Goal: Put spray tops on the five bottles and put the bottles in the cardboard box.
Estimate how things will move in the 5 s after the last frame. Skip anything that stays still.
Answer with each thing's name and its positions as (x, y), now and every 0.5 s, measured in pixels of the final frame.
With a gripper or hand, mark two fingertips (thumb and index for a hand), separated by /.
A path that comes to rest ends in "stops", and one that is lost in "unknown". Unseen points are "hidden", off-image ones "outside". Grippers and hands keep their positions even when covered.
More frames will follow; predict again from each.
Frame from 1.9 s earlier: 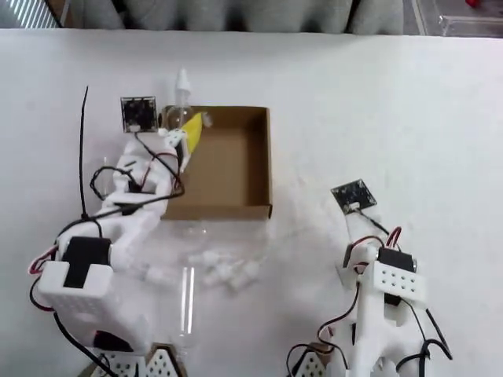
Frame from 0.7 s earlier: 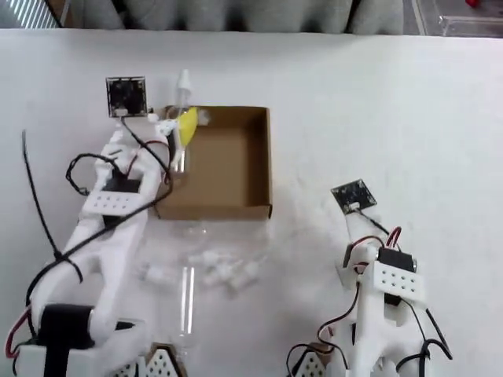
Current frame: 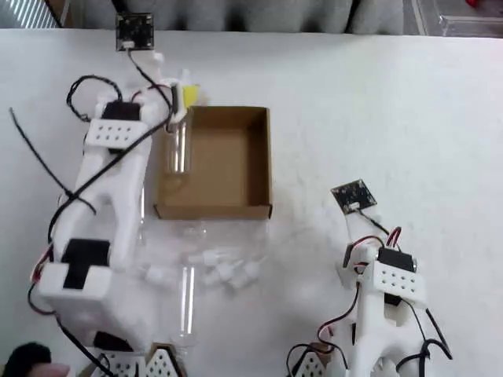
clear plastic bottle: (178, 135) (178, 135) (178, 135) (178, 135) (180, 137) (179, 142) (173, 151) (179, 155) (183, 164) stops
white spray top: (183, 89) (183, 89) hidden hidden hidden hidden hidden hidden (180, 98) (179, 99) (172, 103)
left gripper: (163, 96)/(203, 94) (163, 93)/(201, 92) (167, 92)/(202, 92) (171, 91)/(203, 91) (171, 90)/(191, 91) (170, 89)/(184, 90) (170, 88)/(184, 89) (176, 89)/(191, 91) (180, 84)/(196, 86) (180, 85)/(196, 87) (174, 87)/(191, 88)
hand on the left: (63, 375)/(68, 368) (108, 371)/(74, 316) (123, 367)/(97, 319) (138, 362)/(121, 321) (135, 364)/(118, 338) outside outside outside outside outside outside

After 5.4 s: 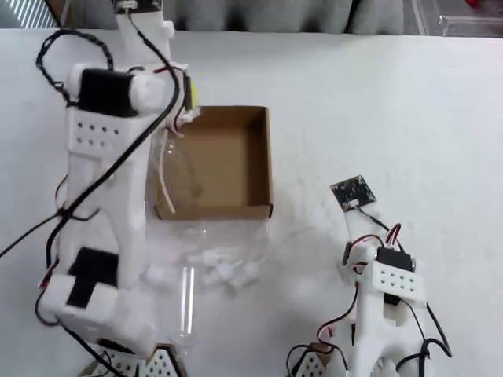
clear plastic bottle: (179, 161) (193, 156) (187, 161) (186, 161) (186, 161) (186, 161) (185, 158) (183, 156) (182, 158) (175, 158) (173, 161)
white spray top: (167, 106) (124, 127) (89, 179) (72, 186) (33, 179) (9, 176) stops
left gripper: (169, 88)/(187, 90) (125, 125)/(147, 125) (88, 173)/(108, 170) (77, 187)/(95, 185) (41, 188)/(58, 183) (18, 189)/(36, 182) stops
right gripper: (357, 234)/(367, 231) (357, 235)/(367, 232) (356, 229)/(367, 226) (320, 210)/(333, 205) (231, 183)/(248, 171) (172, 163)/(194, 146) (165, 153)/(191, 137) (168, 150)/(195, 136) (169, 156)/(195, 142) (165, 155)/(190, 140) (166, 158)/(191, 143)

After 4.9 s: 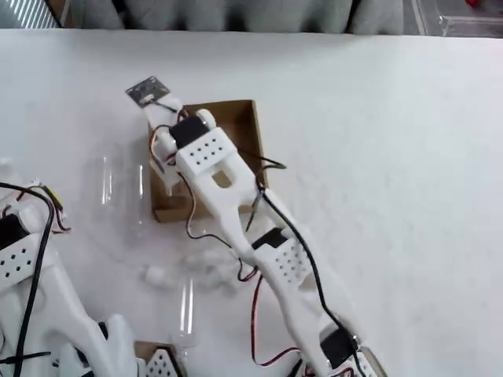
clear plastic bottle: (173, 160) (174, 163) (175, 163) (174, 164) (172, 165) (175, 163) (177, 161) hidden (229, 152) hidden (193, 163)
left gripper: (17, 190)/(35, 183) (17, 190)/(35, 183) (17, 190)/(35, 183) (11, 192)/(27, 185) (2, 194)/(16, 187) outside outside outside outside outside outside
right gripper: (163, 156)/(189, 141) (178, 168)/(200, 155) (176, 155)/(199, 142) (165, 151)/(188, 137) (158, 151)/(182, 137) (172, 146)/(196, 135) (186, 142)/(211, 132) (176, 136)/(201, 126) (179, 134)/(204, 122) (181, 139)/(207, 126) (187, 151)/(212, 138)

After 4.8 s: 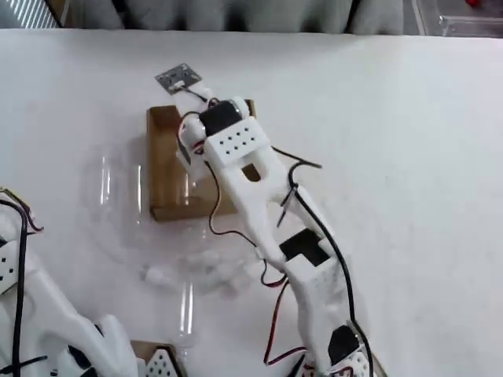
clear plastic bottle: (193, 163) hidden hidden hidden hidden (230, 171) (275, 177) (338, 197) (359, 215) (359, 221) (361, 222)
white spray top: hidden hidden hidden hidden hidden (13, 173) (42, 174) (54, 176) (49, 176) hidden hidden
left gripper: outside outside (0, 198)/(8, 191) (0, 198)/(8, 191) (0, 197)/(11, 190) (15, 192)/(31, 185) (53, 189)/(72, 185) (64, 190)/(82, 186) (57, 189)/(75, 184) (56, 188)/(79, 183) (55, 188)/(85, 180)
right gripper: (187, 149)/(212, 137) (187, 153)/(213, 141) (187, 157)/(213, 145) (190, 167)/(215, 154) (195, 169)/(217, 158) (205, 162)/(226, 151) (260, 170)/(283, 161) (326, 201)/(351, 196) (346, 221)/(370, 219) (346, 225)/(370, 223) (348, 225)/(372, 223)

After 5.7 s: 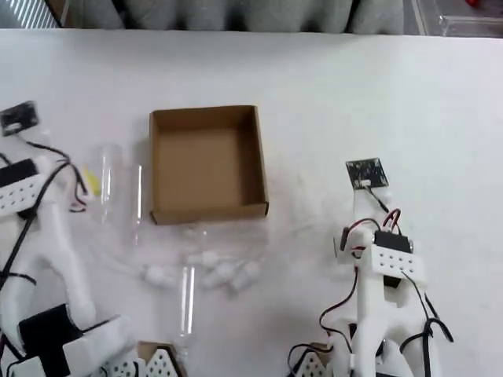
clear plastic bottle: (107, 187) (107, 187) (107, 187) (107, 187) (107, 187) (107, 187) (107, 187) (107, 187) (104, 188) (75, 195) hidden
left gripper: (53, 188)/(94, 177) (90, 202)/(131, 198) (114, 212)/(155, 212) (105, 208)/(138, 208) (127, 223)/(147, 231) (129, 225)/(148, 233) (102, 185)/(124, 187) (84, 157)/(114, 154) (86, 164)/(126, 161) (56, 180)/(96, 173) (23, 196)/(60, 184)

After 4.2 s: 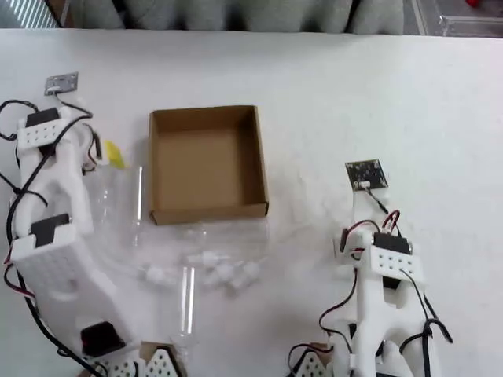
clear plastic bottle: (102, 188) (57, 200) hidden hidden (8, 226) (11, 224) (15, 223) (19, 221) (46, 207) (52, 194) (41, 196)
left gripper: (85, 168)/(126, 165) (36, 188)/(75, 179) (14, 200)/(50, 187) (1, 222)/(36, 208) (2, 245)/(38, 232) outside outside (3, 234)/(38, 242) (36, 216)/(71, 227) (47, 201)/(79, 216) (30, 206)/(55, 223)

